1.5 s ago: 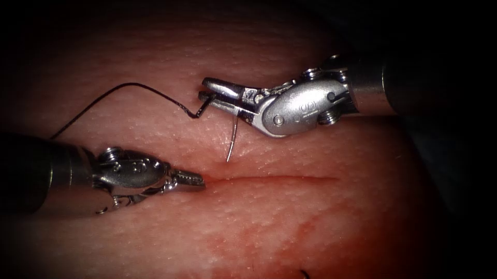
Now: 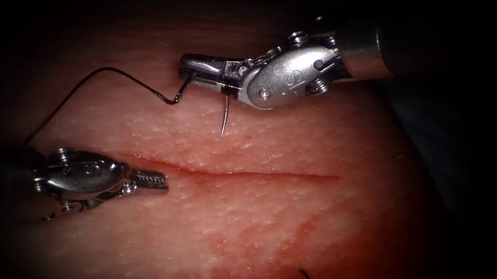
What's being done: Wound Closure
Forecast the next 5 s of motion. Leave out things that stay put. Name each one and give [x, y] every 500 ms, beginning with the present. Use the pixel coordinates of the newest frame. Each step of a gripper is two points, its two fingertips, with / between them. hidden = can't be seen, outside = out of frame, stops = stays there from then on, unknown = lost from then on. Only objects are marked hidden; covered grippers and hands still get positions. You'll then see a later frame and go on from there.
curved suture needle: [211, 101] [190, 95] [168, 89] [151, 93] [142, 99] [140, 120] [143, 135] [147, 145] [157, 136] [164, 125] [163, 114]
black suture thread: [101, 85] [82, 82] [63, 79] [50, 79] [42, 81] [40, 95] [50, 99] [56, 103] [70, 94] [76, 82] [72, 70]
left gripper: [165, 177]/[168, 188] [158, 179]/[161, 189] [151, 181]/[153, 190] [148, 184]/[151, 192] [148, 184]/[151, 193] [146, 186]/[148, 195] [143, 186]/[146, 195] [142, 186]/[145, 195] [142, 186]/[145, 195] [143, 189]/[146, 198] [144, 192]/[147, 200]
right gripper: [182, 59]/[180, 73] [157, 54]/[156, 68] [133, 50]/[132, 63] [115, 56]/[114, 69] [105, 64]/[103, 77] [99, 86]/[99, 99] [114, 102]/[111, 116] [123, 111]/[118, 127] [144, 97]/[137, 114] [155, 79]/[148, 96] [153, 64]/[145, 78]

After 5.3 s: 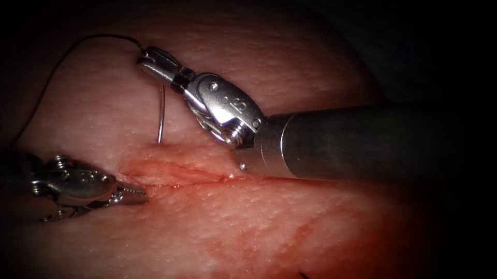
curved suture needle: [158, 100] [157, 99] [155, 105] [158, 118] [159, 127] [151, 139] [143, 152] [143, 153] [145, 150] [148, 146] [149, 144]
black suture thread: [65, 62] [65, 60] [68, 59] [68, 73] [71, 81] [68, 94] [62, 95] [64, 93] [65, 93] [67, 92] [71, 93]
left gripper: [145, 193]/[148, 201] [148, 194]/[150, 202] [148, 195]/[151, 204] [148, 200]/[151, 206] [148, 201]/[151, 208] [136, 198]/[138, 205] [127, 198]/[128, 205] [125, 195]/[127, 204] stops
right gripper: [147, 50]/[138, 61] [145, 48]/[134, 60] [144, 54]/[131, 64] [144, 70]/[133, 76] [144, 81]/[135, 86] [135, 109]/[129, 112] [129, 133]/[124, 135] [130, 132]/[126, 134] [131, 112]/[121, 121] [132, 91]/[116, 108] [135, 76]/[116, 95]

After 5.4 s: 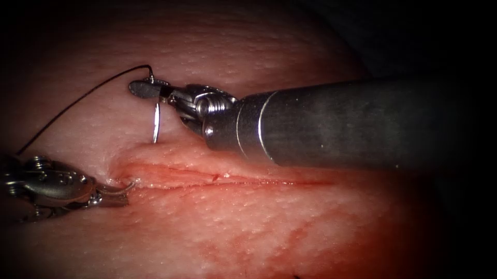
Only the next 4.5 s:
curved suture needle: [148, 147] [135, 163] [129, 173] [135, 168] [142, 164] [145, 161] [147, 161] [148, 159] [150, 158] [154, 159]
black suture thread: [81, 98] [81, 105] [78, 108] [79, 105] [80, 102] [83, 101] [84, 100] [83, 100] [86, 101] [89, 104]
left gripper: [127, 194]/[129, 202] [127, 195]/[129, 204] [125, 198]/[127, 205] [120, 187]/[124, 205] [115, 176]/[122, 204] [126, 174]/[129, 205] [143, 183]/[142, 209] [154, 183]/[152, 218] [163, 184]/[162, 212] [170, 186]/[170, 205]
right gripper: [141, 81]/[129, 87] [131, 113]/[125, 116] [124, 126]/[119, 128] [147, 109]/[138, 123] [169, 93]/[157, 118] [179, 81]/[167, 108] [184, 82]/[174, 109] [188, 84]/[178, 112] stops

